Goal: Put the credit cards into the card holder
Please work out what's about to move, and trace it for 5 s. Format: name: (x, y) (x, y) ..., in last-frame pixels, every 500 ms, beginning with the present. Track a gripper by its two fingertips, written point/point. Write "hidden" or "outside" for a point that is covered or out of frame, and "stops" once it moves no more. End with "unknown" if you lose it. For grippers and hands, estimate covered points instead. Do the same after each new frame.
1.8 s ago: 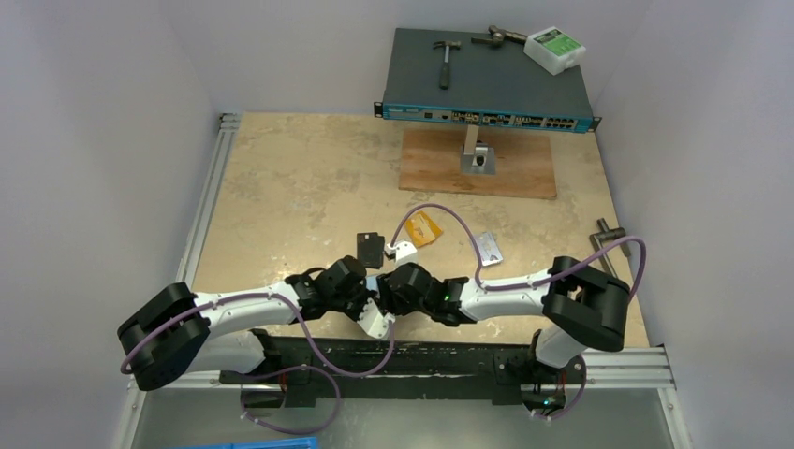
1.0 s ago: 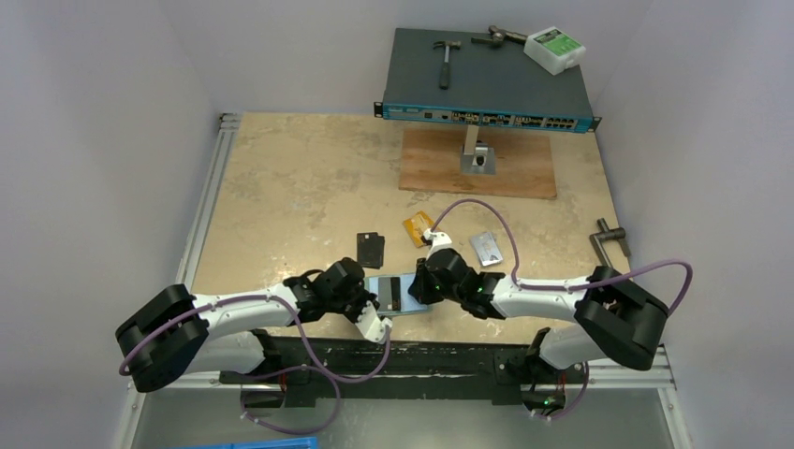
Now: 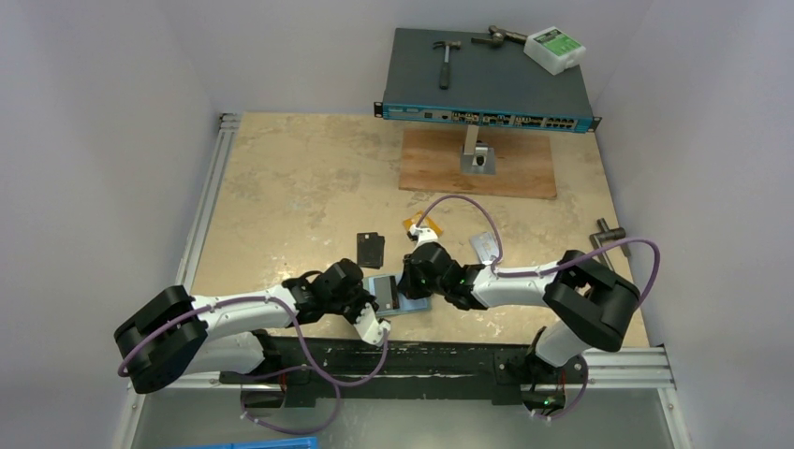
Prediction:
robot's left gripper: (369, 294)/(368, 295) (369, 294)/(368, 295) (368, 295)/(368, 296) (371, 280)/(367, 288) (359, 222)/(355, 263) (337, 196)/(346, 235) (354, 190)/(368, 226) (373, 194)/(384, 229) (389, 195)/(396, 230) stops
robot's right gripper: (398, 287)/(399, 287) (392, 290)/(393, 290) (393, 290)/(395, 289) (414, 259)/(429, 258) (429, 241)/(457, 243) (436, 223)/(470, 226) (444, 216)/(477, 222) (427, 213)/(457, 217) (414, 209)/(441, 213) (410, 223)/(436, 227) (415, 213)/(442, 219)

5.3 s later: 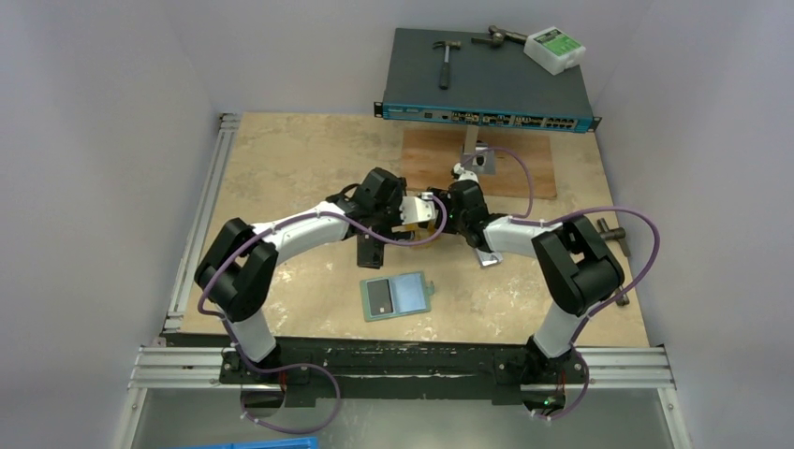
robot's left gripper: (388, 197)/(393, 232) (394, 197)/(400, 232) (399, 201)/(405, 236) (399, 201)/(406, 236) (399, 200)/(407, 234) (393, 202)/(401, 236) (390, 196)/(398, 231) (399, 207)/(399, 242) (412, 211)/(406, 241) (417, 214)/(411, 240) (414, 220)/(410, 238)

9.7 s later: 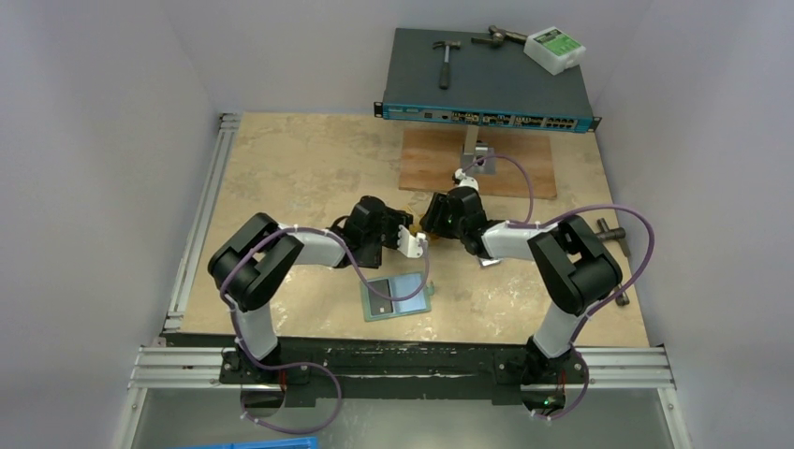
gold credit card with black stripe: (419, 226) (419, 226) (415, 221) (413, 219) (414, 205) (414, 208) (408, 210) (400, 208) (399, 206) (403, 205) (412, 227)
robot's left gripper: (406, 213)/(404, 229) (410, 208)/(406, 222) (409, 217)/(407, 222) (408, 219)/(408, 220) (412, 205)/(412, 206) (413, 207)/(412, 208) (397, 195)/(397, 196) (391, 212)/(392, 213) (390, 201)/(390, 201) (392, 200)/(392, 200) (378, 206)/(385, 212)
robot's right gripper: (423, 223)/(438, 226) (423, 220)/(437, 223) (424, 218)/(434, 220) (426, 219)/(433, 220) (430, 220)/(439, 222) (436, 222)/(450, 226) (445, 219)/(461, 224) (428, 218)/(439, 214) (405, 224)/(411, 215) (404, 210)/(405, 208) (413, 210)/(413, 210)

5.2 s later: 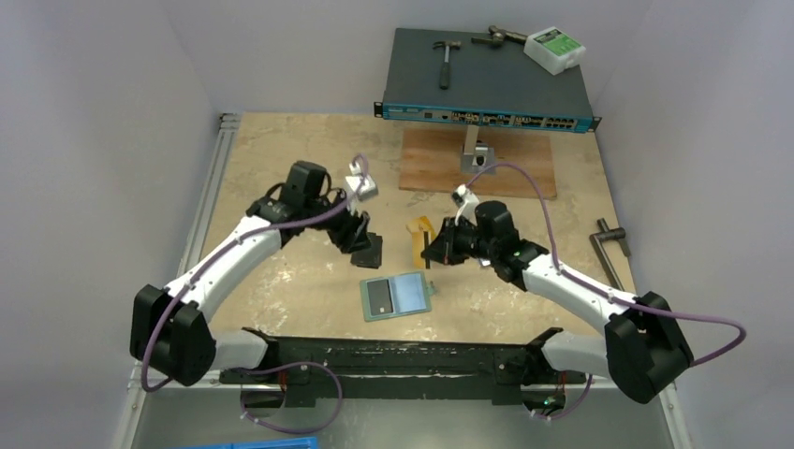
gold credit card with black stripe: (421, 248) (424, 262) (427, 277) (427, 283) (426, 285) (424, 287) (415, 283) (405, 287) (392, 278) (394, 282) (398, 286)
robot's left gripper: (365, 229)/(374, 246) (375, 265)/(375, 287) (376, 265)/(372, 285) (378, 262)/(374, 282) (377, 263)/(373, 282) (375, 263)/(371, 282) (373, 263)/(369, 281) (366, 260)/(362, 278) (364, 257)/(359, 276) (373, 271)/(364, 289) (375, 275)/(366, 291)
robot's right gripper: (422, 253)/(423, 253) (429, 285)/(431, 285) (429, 284)/(430, 284) (428, 286)/(429, 286) (427, 288)/(428, 288) (426, 289)/(427, 289) (414, 286)/(415, 286) (404, 292)/(405, 292) (392, 284)/(392, 284) (397, 290)/(398, 290) (402, 293)/(403, 293)

